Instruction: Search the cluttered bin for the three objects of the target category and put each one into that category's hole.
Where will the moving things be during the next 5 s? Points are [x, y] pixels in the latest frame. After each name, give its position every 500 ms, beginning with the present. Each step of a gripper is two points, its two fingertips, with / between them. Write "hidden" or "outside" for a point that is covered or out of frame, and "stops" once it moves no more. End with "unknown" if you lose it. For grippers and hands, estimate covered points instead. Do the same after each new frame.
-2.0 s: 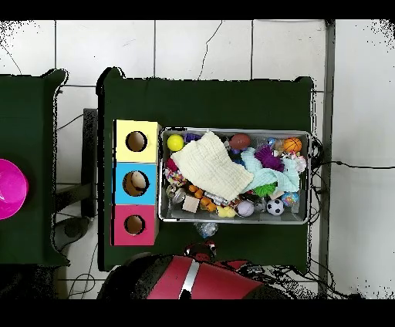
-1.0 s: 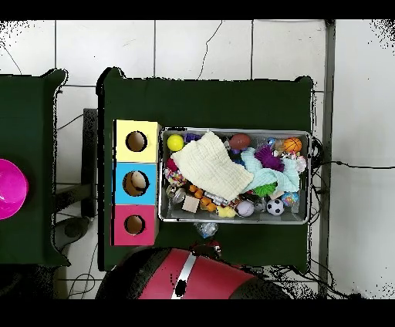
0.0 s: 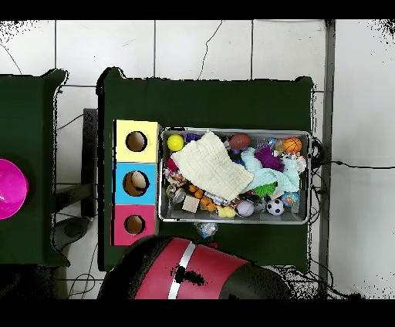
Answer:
gripper: [203, 239]/[214, 237] [203, 239]/[214, 237] [206, 238]/[206, 238] [206, 238]/[206, 238] [206, 238]/[206, 238] [206, 238]/[206, 238] [209, 237]/[209, 237] [213, 236]/[213, 236] [209, 239]/[209, 239] [205, 239]/[205, 239] [201, 244]/[201, 244]

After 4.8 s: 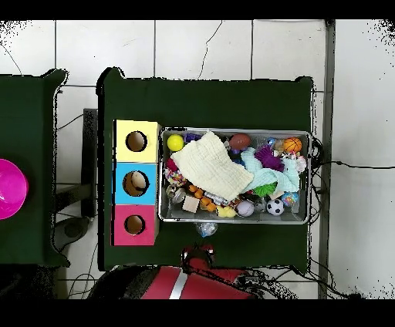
gripper: [202, 242]/[202, 242] [200, 249]/[200, 249] [199, 252]/[199, 252] [199, 250]/[199, 250] stops

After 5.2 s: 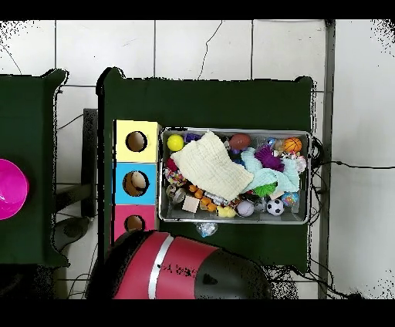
gripper: [202, 250]/[204, 250] [200, 251]/[211, 249] [200, 251]/[211, 249] [200, 251]/[210, 249] [199, 247]/[209, 245] [199, 237]/[209, 236] [199, 234]/[209, 232] [199, 233]/[207, 232] [200, 232]/[200, 232] stops

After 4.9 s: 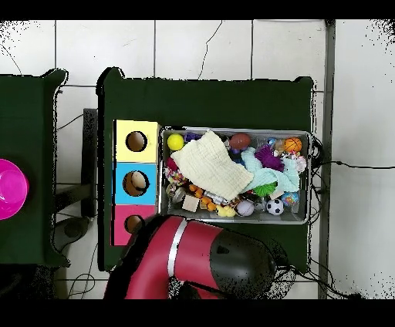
gripper: [200, 232]/[200, 232] [200, 233]/[200, 233] [200, 233]/[200, 233] [201, 234]/[201, 234] [200, 238]/[200, 238] [196, 254]/[196, 254] [191, 263]/[191, 263] [192, 263]/[192, 263] [193, 257]/[193, 257] stops

